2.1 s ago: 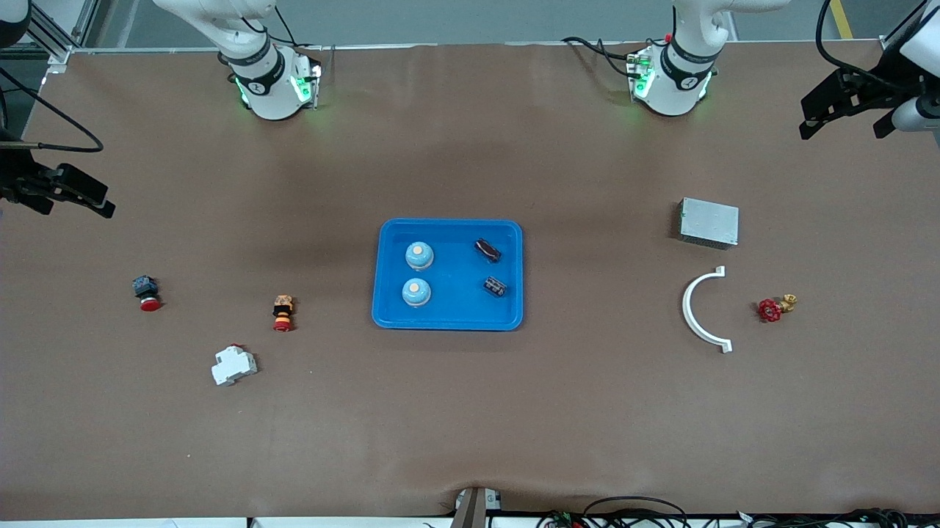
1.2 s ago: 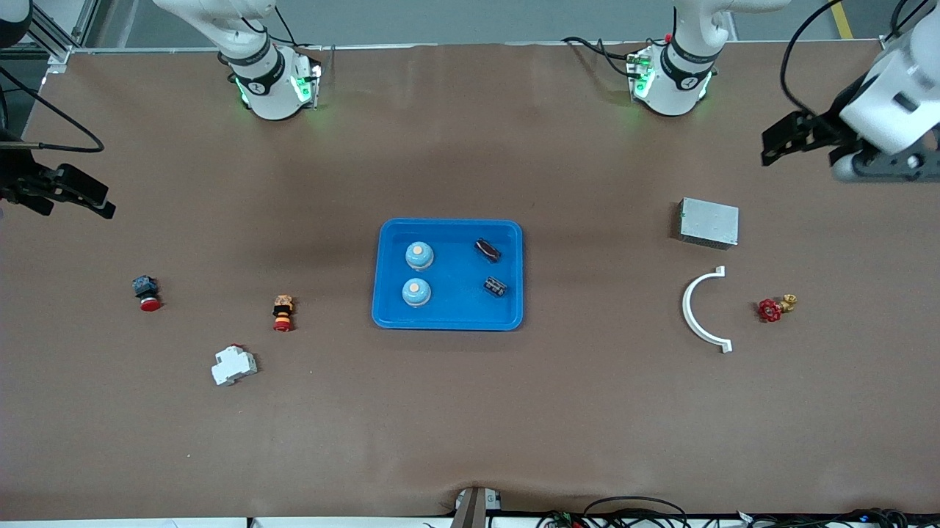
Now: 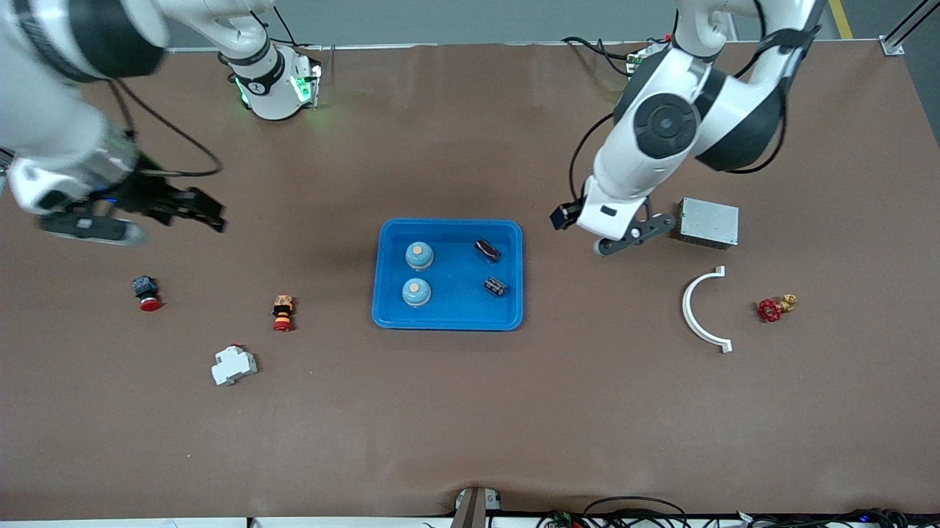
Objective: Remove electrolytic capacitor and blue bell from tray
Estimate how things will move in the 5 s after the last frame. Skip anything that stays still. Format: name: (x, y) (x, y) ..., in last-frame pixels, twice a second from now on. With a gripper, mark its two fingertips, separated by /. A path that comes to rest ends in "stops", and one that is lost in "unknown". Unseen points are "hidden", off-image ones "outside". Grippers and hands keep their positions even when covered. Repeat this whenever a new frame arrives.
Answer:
light blue bell: (419, 255) (419, 255) (419, 255) (419, 255) (419, 255) (419, 255) (419, 255) (419, 255) (371, 259) (325, 263) (288, 263)
robot's left gripper: (565, 224)/(608, 206) (509, 240)/(542, 216) (480, 261)/(505, 236) (476, 259)/(494, 240) (482, 255)/(490, 247) (512, 263)/(520, 253) (593, 275)/(602, 265) (675, 281)/(685, 272) (715, 287)/(726, 279) (729, 307)/(740, 299) (725, 310)/(738, 301)
robot's right gripper: (170, 221)/(219, 227) (303, 238)/(343, 247) (367, 236)/(403, 248) (391, 233)/(425, 245) (406, 242)/(439, 256) (407, 247)/(440, 260) (403, 249)/(437, 262) (408, 254)/(432, 262) (397, 251)/(423, 260) (292, 262)/(324, 266) (205, 257)/(235, 255)

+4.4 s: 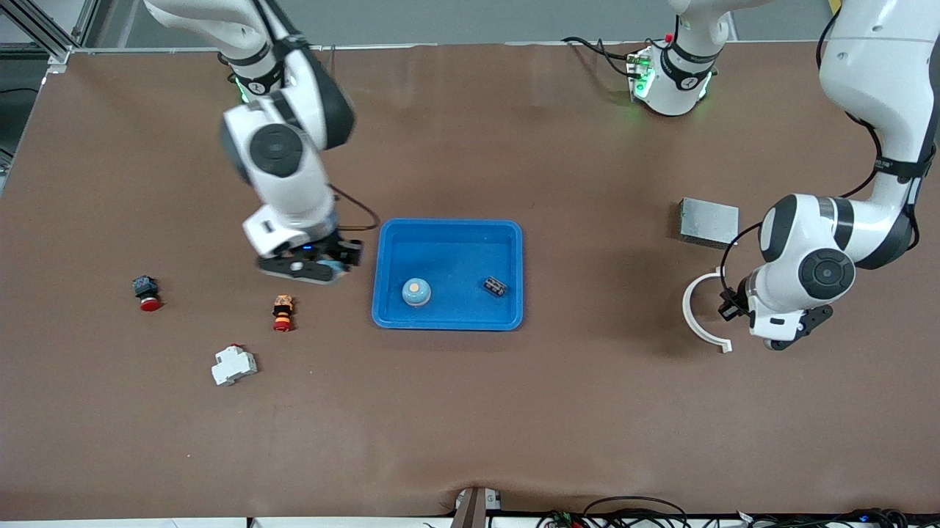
light blue bell: (331, 263) (293, 263) (255, 263) (225, 263) (236, 267) (245, 270) stops
robot's left gripper: (730, 305)/(740, 297) (726, 309)/(737, 302) (719, 321)/(750, 298) (667, 314)/(700, 290) (552, 289)/(584, 263) (492, 288)/(515, 261) (480, 292)/(496, 270) (485, 291)/(492, 280) (514, 302)/(522, 291) (597, 305)/(607, 294) (646, 302)/(656, 292)
robot's right gripper: (314, 261)/(345, 266) (211, 257)/(241, 255) (197, 261)/(226, 258) (215, 264)/(241, 262) (229, 270)/(254, 268) (230, 274)/(256, 272) (218, 274)/(254, 271) (228, 266)/(267, 266) (306, 267)/(345, 273) (348, 284)/(386, 294) (373, 286)/(410, 300)

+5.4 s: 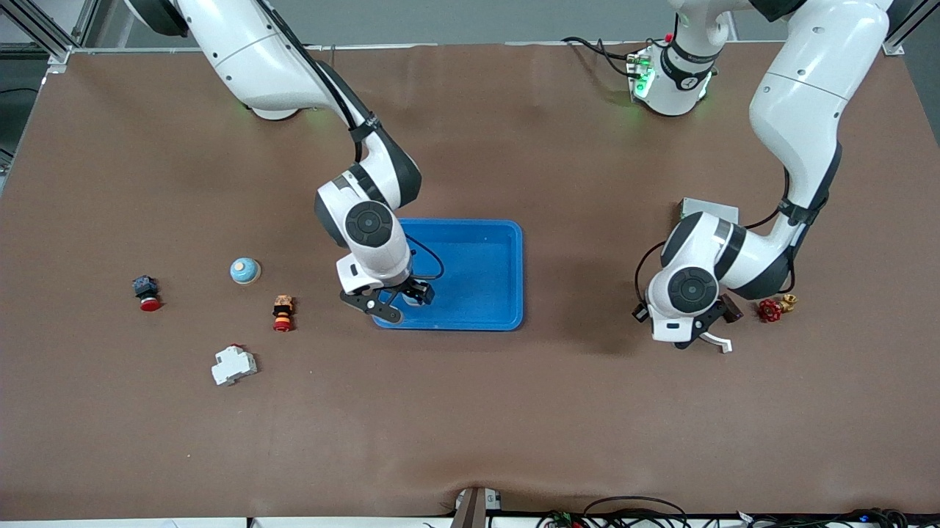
light blue bell: (416, 292) (416, 292) (416, 292) (416, 292) (416, 292) (414, 290) (382, 291) (310, 296) (196, 308) (165, 331) (157, 349)
robot's left gripper: (649, 302)/(658, 292) (652, 317)/(675, 292) (676, 326)/(712, 299) (738, 324)/(785, 304) (776, 302)/(835, 291) (812, 248)/(880, 241) (800, 195)/(870, 194) (787, 153)/(855, 153) (786, 157)/(853, 157) (782, 167)/(848, 167) (784, 167)/(850, 167)
robot's right gripper: (385, 284)/(420, 299) (399, 282)/(433, 297) (400, 280)/(433, 294) (400, 281)/(433, 296) (399, 282)/(432, 296) (404, 288)/(427, 298) (391, 277)/(415, 288) (299, 292)/(328, 296) (168, 310)/(198, 304) (144, 342)/(172, 331) (141, 357)/(166, 344)

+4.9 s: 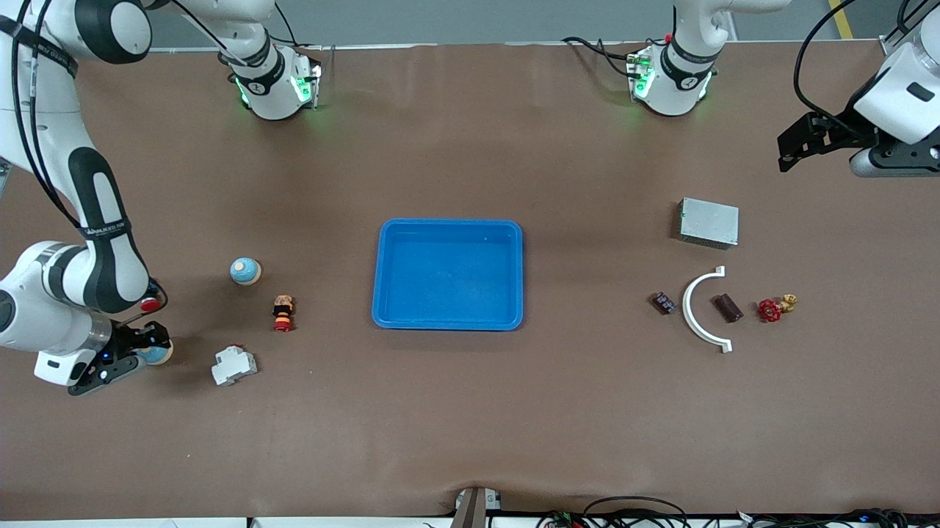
robot's left gripper: (784, 167)/(849, 167) (787, 167)/(852, 167) (787, 167)/(852, 167) (787, 167)/(853, 167) (787, 167)/(853, 167) (789, 165)/(855, 165) (797, 161)/(864, 160) (801, 159)/(870, 158) (803, 159)/(872, 157) (802, 154)/(871, 153) (801, 151)/(869, 149)
robot's right gripper: (140, 357)/(165, 344) (144, 357)/(169, 345) (138, 361)/(166, 347) (126, 362)/(164, 346) (105, 343)/(148, 334) (157, 305)/(202, 306) (139, 267)/(187, 270) (75, 223)/(128, 228) (43, 215)/(99, 220) (33, 208)/(91, 213) (39, 206)/(96, 210)

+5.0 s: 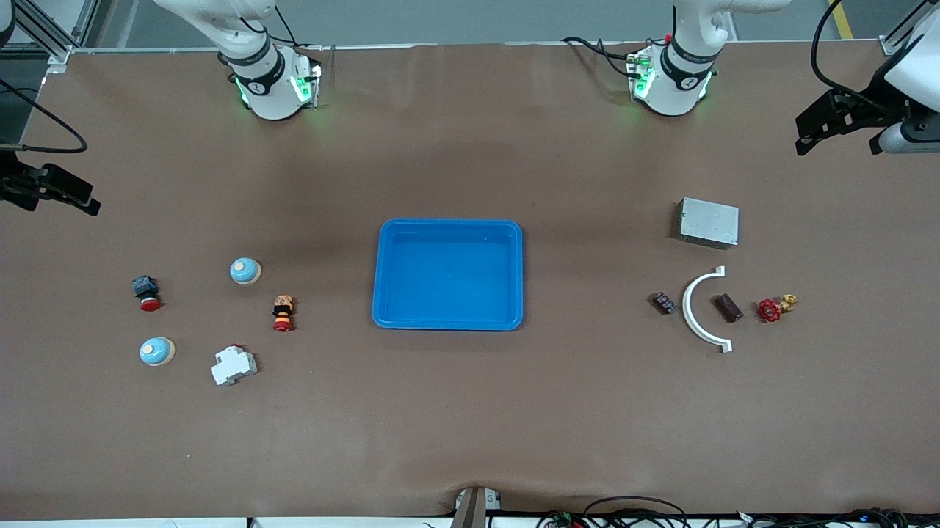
robot's right gripper: (39, 206)/(96, 210) (46, 206)/(103, 209) (45, 204)/(103, 207) (46, 204)/(104, 207) (45, 201)/(103, 203) (44, 200)/(102, 203) (44, 200)/(102, 203) (44, 200)/(102, 203) (62, 199)/(120, 199) (73, 199)/(131, 198) (73, 199)/(131, 198)

